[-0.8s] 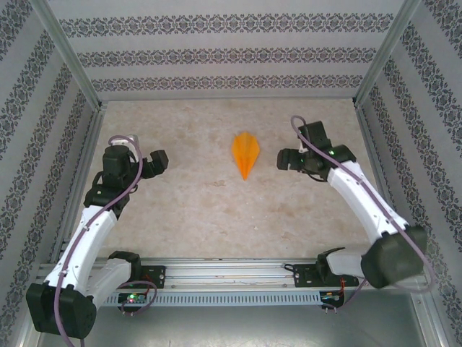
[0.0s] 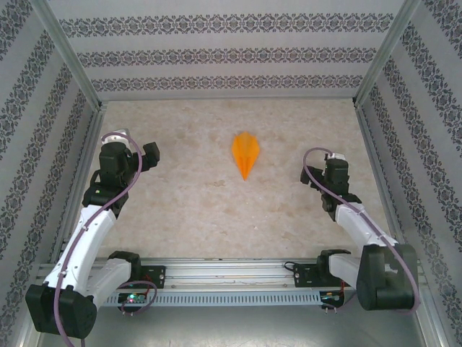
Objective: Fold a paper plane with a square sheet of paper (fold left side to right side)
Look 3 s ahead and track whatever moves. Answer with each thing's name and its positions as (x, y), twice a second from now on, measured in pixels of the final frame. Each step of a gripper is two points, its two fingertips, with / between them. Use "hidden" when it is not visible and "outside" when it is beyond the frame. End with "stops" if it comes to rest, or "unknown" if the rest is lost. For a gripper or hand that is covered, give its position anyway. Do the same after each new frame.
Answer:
robot's left gripper: (124, 152)/(151, 146) (125, 153)/(152, 147) (123, 166)/(150, 161) (122, 172)/(149, 170) (129, 169)/(155, 169) (137, 165)/(162, 167) (142, 170)/(166, 173)
robot's right gripper: (309, 170)/(334, 176) (304, 159)/(328, 164) (298, 155)/(321, 155) stops

